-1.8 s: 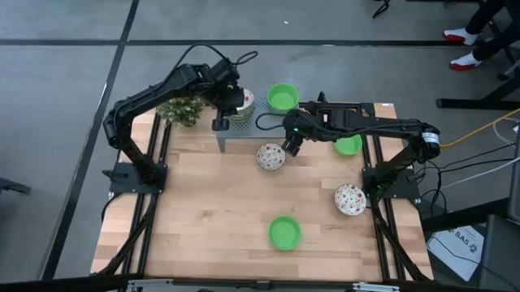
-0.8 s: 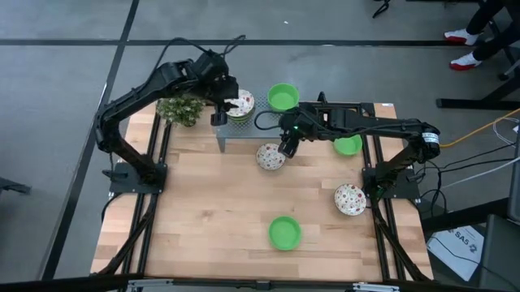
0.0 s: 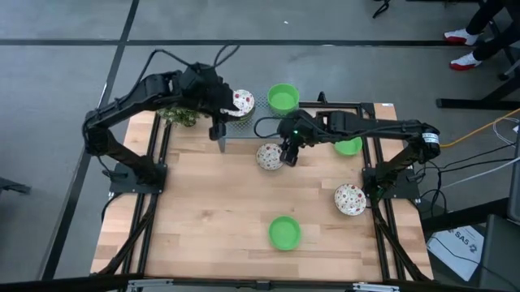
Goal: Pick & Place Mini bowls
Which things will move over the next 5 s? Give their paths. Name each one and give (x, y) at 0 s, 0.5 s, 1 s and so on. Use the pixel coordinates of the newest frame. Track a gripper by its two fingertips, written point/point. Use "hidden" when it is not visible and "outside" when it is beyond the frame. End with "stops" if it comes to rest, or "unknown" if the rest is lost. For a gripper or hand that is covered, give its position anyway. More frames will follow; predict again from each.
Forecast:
robot's left gripper: (239, 111)/(239, 119) (244, 132)/(246, 140) (255, 161)/(257, 168) (258, 187)/(259, 195) (257, 189)/(259, 197) (257, 189)/(259, 197) (257, 192)/(258, 201) (263, 206)/(263, 214) (274, 220)/(269, 226) (276, 230)/(270, 234) (275, 239)/(269, 243)
robot's right gripper: (279, 144)/(283, 135) (288, 168)/(290, 158) (292, 193)/(293, 181) (296, 207)/(297, 195) (298, 210)/(299, 198) (300, 211)/(301, 198) (303, 216)/(303, 204) (307, 222)/(308, 209) (313, 232)/(314, 219) (314, 240)/(316, 227) (314, 241)/(315, 228)

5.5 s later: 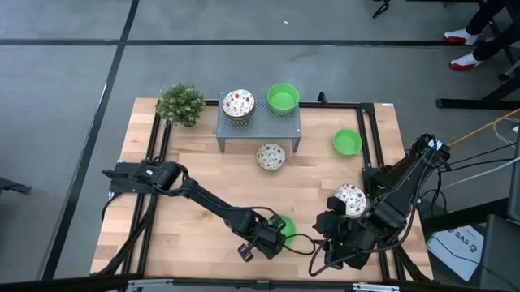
green plastic bowl: (279, 231) (260, 221) (238, 229) (251, 233) (262, 226) (261, 213) (267, 158) (274, 119) (277, 108) (281, 98) (283, 94)
robot's left gripper: (269, 242)/(269, 242) (251, 231)/(251, 231) (226, 244)/(226, 244) (238, 247)/(238, 247) (250, 237)/(250, 237) (251, 215)/(248, 219) (235, 172)/(232, 179) (198, 121)/(202, 126) (193, 108)/(197, 112) (198, 74)/(204, 78) (196, 49)/(201, 54)
robot's right gripper: (311, 240)/(312, 227) (300, 234)/(300, 220) (273, 241)/(269, 227) (271, 239)/(264, 225) (272, 239)/(268, 232) (269, 227)/(269, 227) (264, 185)/(264, 184) (275, 112)/(275, 112) (278, 98)/(278, 97) (276, 103)/(276, 103) (276, 104)/(277, 102)

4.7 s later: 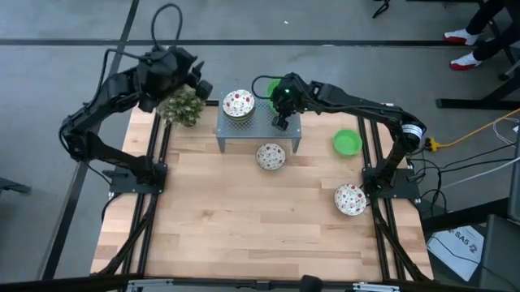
robot's left gripper: (198, 58)/(203, 62) (198, 49)/(203, 53) (212, 57)/(215, 63) (209, 55)/(213, 61) (218, 67)/(220, 74) (212, 81)/(214, 86) (204, 90)/(207, 95) stops
robot's right gripper: (275, 105)/(275, 105) (276, 104)/(279, 98) (287, 98)/(292, 89) (318, 108)/(326, 101) (330, 138)/(339, 134) (332, 150)/(340, 146) (333, 149)/(340, 144) (331, 142)/(339, 139) (343, 140)/(352, 138) (353, 134)/(363, 133) (348, 146)/(357, 145)

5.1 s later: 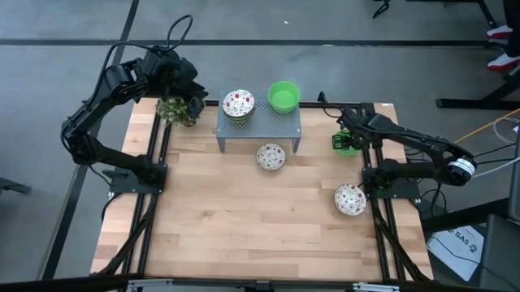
green plastic bowl: (348, 143) (348, 143) (348, 143) (347, 142) (345, 141) (348, 143) (350, 144) (350, 144) (350, 144) (349, 142) (335, 125)
robot's left gripper: (205, 89)/(208, 94) (205, 89)/(208, 93) (205, 89)/(208, 93) (206, 87)/(209, 91) (206, 87)/(209, 91) (206, 86)/(209, 91) (206, 86)/(209, 91) (206, 86)/(209, 91) (206, 86)/(209, 91) (209, 82)/(212, 87) (210, 79)/(213, 84)
robot's right gripper: (347, 146)/(356, 145) (343, 144)/(350, 140) (340, 149)/(347, 145) (341, 152)/(348, 147) (339, 153)/(346, 148) (340, 150)/(340, 150) (340, 150)/(340, 150) (338, 151)/(341, 149) (340, 153)/(346, 150) (340, 151)/(341, 151) (332, 128)/(332, 128)

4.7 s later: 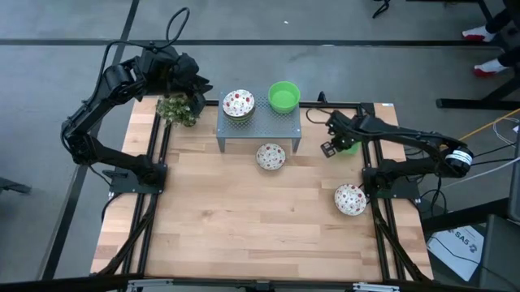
green plastic bowl: (348, 141) (327, 115) (306, 88) (292, 76) (289, 85) (287, 93) stops
robot's left gripper: (209, 82)/(212, 87) (209, 78)/(212, 83) (209, 78)/(212, 83) (209, 78)/(213, 83) (209, 78)/(213, 83) (209, 78)/(213, 82) (209, 78)/(213, 82) (212, 82)/(215, 86) (221, 93)/(223, 98) (231, 117)/(232, 122) (232, 141)/(232, 147)
robot's right gripper: (337, 145)/(337, 145) (329, 109)/(329, 109) (309, 79)/(309, 79) (285, 94)/(285, 93) (286, 102)/(286, 101) (287, 103)/(288, 101) (291, 98)/(293, 93) (288, 104)/(290, 100) (289, 133)/(290, 130) (289, 179)/(290, 176) (326, 222)/(327, 220)

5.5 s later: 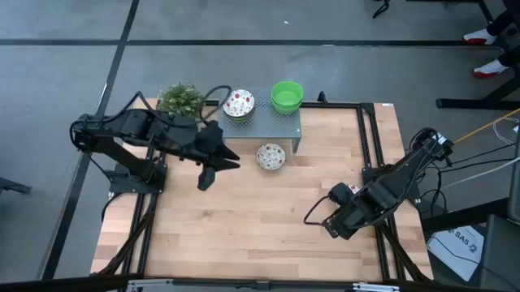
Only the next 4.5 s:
floral bowl with pale green outside: (350, 200) (350, 200) (350, 200) (348, 200) (343, 202) (316, 207) (282, 214) (266, 214) (262, 211) (259, 208)
robot's left gripper: (239, 159)/(239, 165) (245, 168)/(245, 175) (245, 168)/(245, 175) (245, 168)/(245, 175) (245, 168)/(245, 175) (245, 172)/(244, 179) (253, 198)/(249, 204) (256, 193)/(251, 201) (257, 194)/(249, 203) (252, 208)/(245, 212)
robot's right gripper: (339, 219)/(341, 218) (339, 212)/(341, 210) (334, 211)/(343, 206) (336, 210)/(342, 206) (335, 210)/(335, 209) (310, 215)/(310, 215) (283, 220)/(283, 220) (272, 221)/(272, 220) (272, 218)/(271, 217) (272, 213)/(271, 212)

